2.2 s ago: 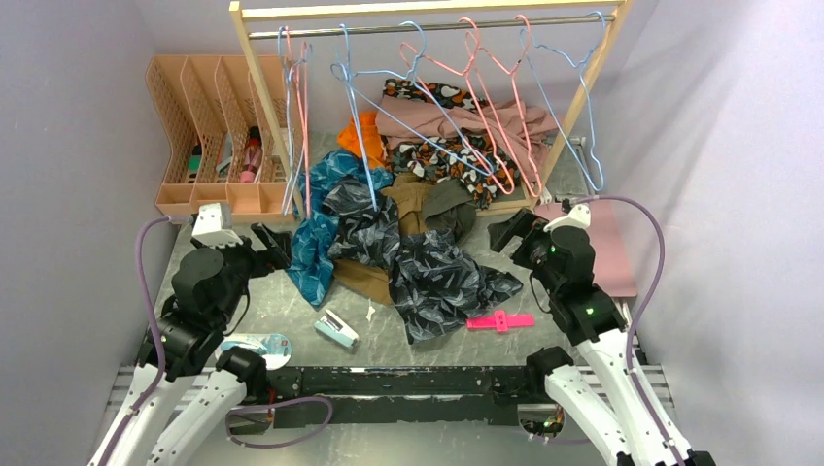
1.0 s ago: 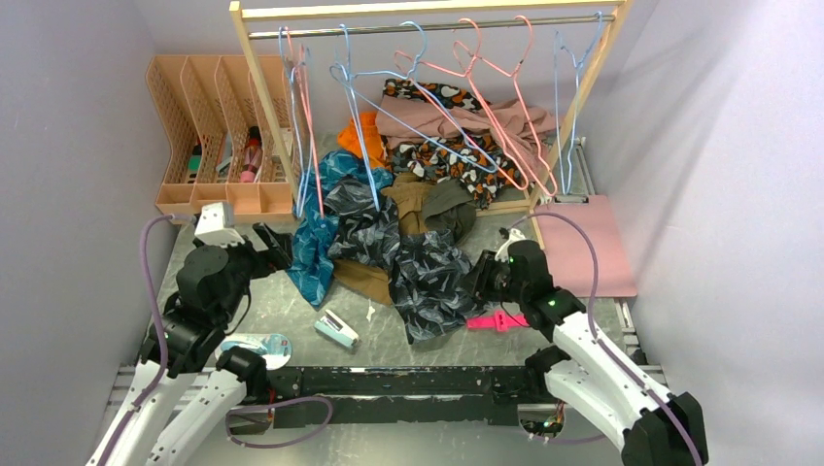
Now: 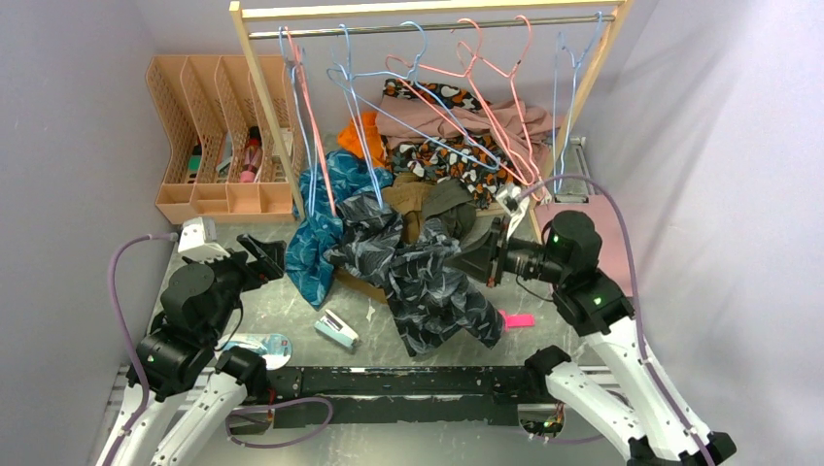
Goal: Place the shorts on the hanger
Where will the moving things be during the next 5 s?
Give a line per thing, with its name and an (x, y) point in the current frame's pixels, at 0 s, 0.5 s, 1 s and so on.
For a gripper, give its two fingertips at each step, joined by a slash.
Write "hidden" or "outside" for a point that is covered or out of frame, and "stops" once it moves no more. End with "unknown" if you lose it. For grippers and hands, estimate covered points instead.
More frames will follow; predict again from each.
dark leaf-patterned shorts: (411, 274) (408, 288) (406, 316) (406, 317) (402, 305) (391, 308) (388, 322) stops
robot's left gripper: (247, 251)/(283, 242) (247, 251)/(283, 242) (250, 251)/(285, 242) (253, 252)/(288, 243) (255, 252)/(290, 243) (254, 252)/(289, 243) (253, 252)/(288, 244) (254, 252)/(289, 244) (274, 254)/(306, 248) (324, 293)/(347, 287) (335, 311)/(357, 306)
robot's right gripper: (445, 260)/(445, 260) (443, 265)/(443, 265) (442, 290)/(457, 280) (436, 287)/(458, 284) (418, 284)/(419, 284) (404, 292)/(404, 292) (425, 315)/(442, 296) (414, 320)/(437, 307) (419, 315)/(451, 306) (418, 326)/(419, 326) (399, 354)/(399, 354)

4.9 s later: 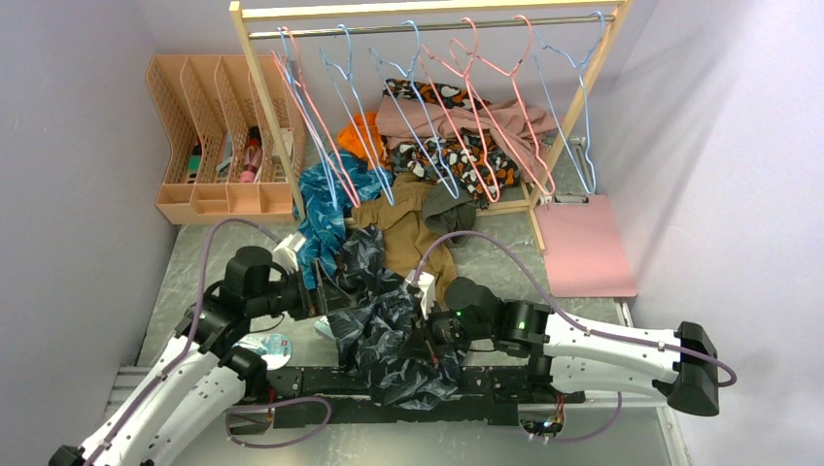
dark leaf-patterned shorts: (389, 327) (390, 328) (390, 328) (390, 328) (391, 328) (391, 324) (388, 315) (387, 311) (386, 310) (389, 310) (397, 306)
robot's left gripper: (334, 309)/(355, 304) (356, 331)/(383, 338) (366, 330)/(388, 345) (383, 342)/(399, 361) (388, 348)/(388, 348) (375, 344)/(375, 345) (374, 301)/(374, 301) (384, 294)/(385, 294) (389, 278)/(390, 278) (376, 283)/(399, 283) (340, 322)/(367, 318)
robot's right gripper: (399, 353)/(399, 353) (407, 347)/(407, 347) (414, 344)/(414, 344) (416, 341)/(416, 341) (419, 348)/(423, 344) (409, 329)/(427, 317) (404, 326)/(418, 307) (388, 334)/(403, 318) (381, 324)/(399, 312) (402, 301)/(402, 301) (446, 294)/(446, 294)

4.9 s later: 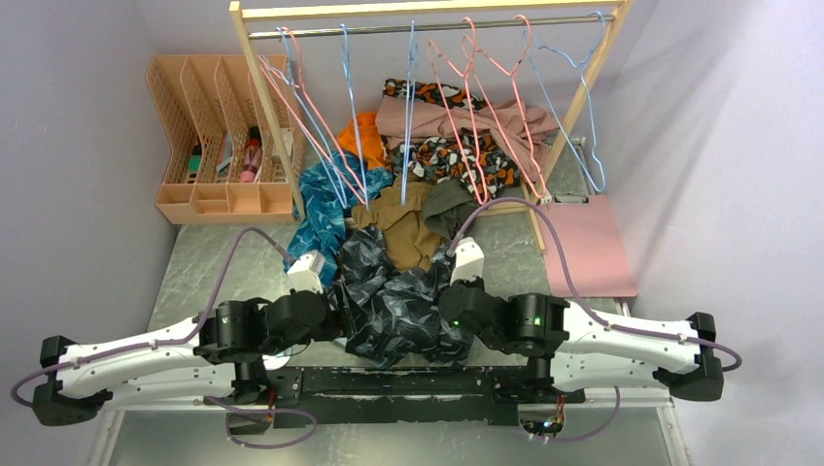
dark leaf-patterned shorts: (397, 306) (398, 306) (402, 290) (367, 305) (377, 320) (387, 336) (393, 348) (392, 348) (390, 350) (382, 357) (380, 360)
robot's left gripper: (342, 319)/(370, 316) (346, 332)/(356, 331) (333, 281)/(334, 281) (297, 253)/(297, 253) (244, 216)/(244, 216) (270, 202)/(271, 202) (350, 292)/(380, 307) (369, 311)/(397, 321) (368, 320)/(395, 326) (361, 325)/(389, 322) (330, 322)/(358, 313)
robot's right gripper: (444, 294)/(444, 294) (455, 295)/(455, 295) (451, 273)/(452, 273) (435, 261)/(435, 261) (429, 244)/(429, 244) (421, 282)/(443, 263) (421, 314)/(447, 302) (449, 293)/(488, 294) (445, 308)/(445, 308) (379, 362)/(379, 362) (355, 381)/(376, 342)

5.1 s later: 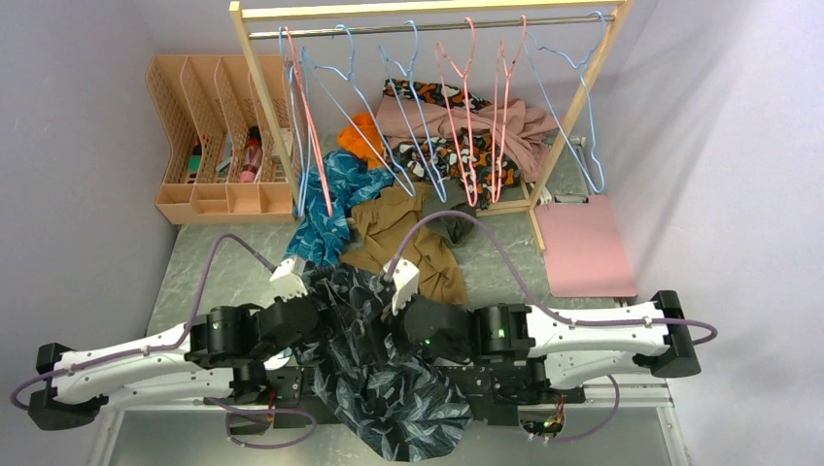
dark leaf-patterned shorts: (380, 360) (380, 360) (381, 360) (378, 340) (369, 314) (359, 322) (360, 323) (361, 327) (362, 330) (362, 328) (361, 322)
robot's left gripper: (330, 320)/(358, 312) (341, 326)/(370, 321) (361, 328)/(389, 327) (384, 313)/(385, 313) (324, 235)/(324, 235) (310, 303)/(330, 295) (329, 304)/(359, 299) (344, 306)/(374, 301) (360, 319)/(363, 319) (335, 320)/(335, 320) (318, 326)/(319, 325)
robot's right gripper: (358, 339)/(385, 313) (395, 341)/(396, 341) (400, 363)/(400, 363) (405, 356)/(405, 356) (400, 305)/(400, 305) (414, 344)/(431, 326) (386, 333)/(411, 317) (368, 339)/(368, 339) (359, 360)/(363, 351) (397, 341)/(418, 328) (416, 352)/(428, 346)

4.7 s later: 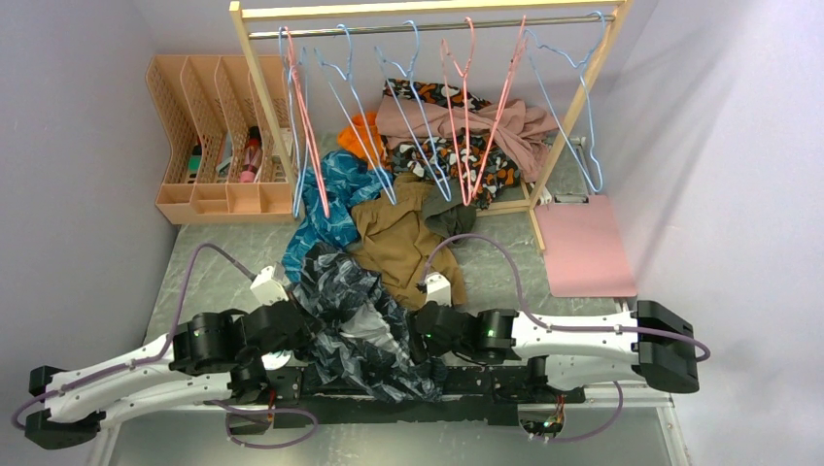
dark leaf-patterned shorts: (360, 326) (362, 319) (373, 311) (384, 319) (384, 321) (383, 321) (376, 321) (363, 322) stops
robot's left gripper: (323, 324)/(324, 324) (318, 319)/(319, 318) (325, 271)/(326, 271) (321, 320)/(347, 313) (353, 321)/(382, 322) (354, 327)/(354, 327) (322, 327)/(322, 327) (307, 318)/(307, 318) (299, 317)/(299, 317) stops
robot's right gripper: (410, 344)/(432, 334) (421, 342)/(421, 341) (443, 264)/(443, 264) (436, 308)/(454, 302) (417, 313)/(433, 306) (419, 317)/(435, 311) (418, 317)/(435, 311) (394, 303)/(411, 296) (415, 314)/(431, 310) (426, 311)/(444, 308) (408, 314)/(423, 310)

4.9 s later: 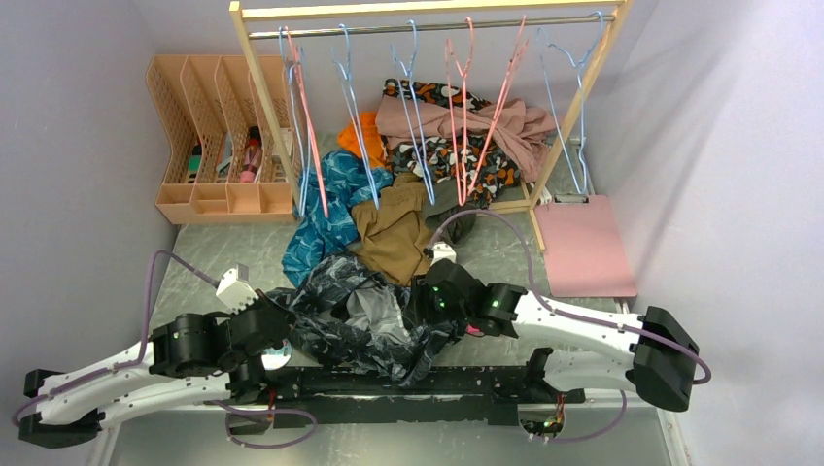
dark leaf-patterned shorts: (364, 321) (364, 321) (371, 314) (382, 301) (388, 315) (385, 322) stops
robot's left gripper: (297, 315)/(297, 315) (297, 315)/(297, 315) (303, 299)/(303, 299) (338, 279)/(339, 279) (320, 306)/(348, 304) (355, 308)/(383, 315) (372, 306)/(396, 310) (350, 338)/(373, 336) (348, 324)/(354, 323) (356, 327)/(394, 326) (358, 333)/(380, 332)
robot's right gripper: (405, 312)/(420, 308) (416, 324)/(428, 321) (414, 291)/(414, 291) (451, 261)/(451, 261) (462, 272)/(462, 272) (437, 292)/(438, 292) (435, 305)/(435, 305) (436, 315)/(437, 315) stops

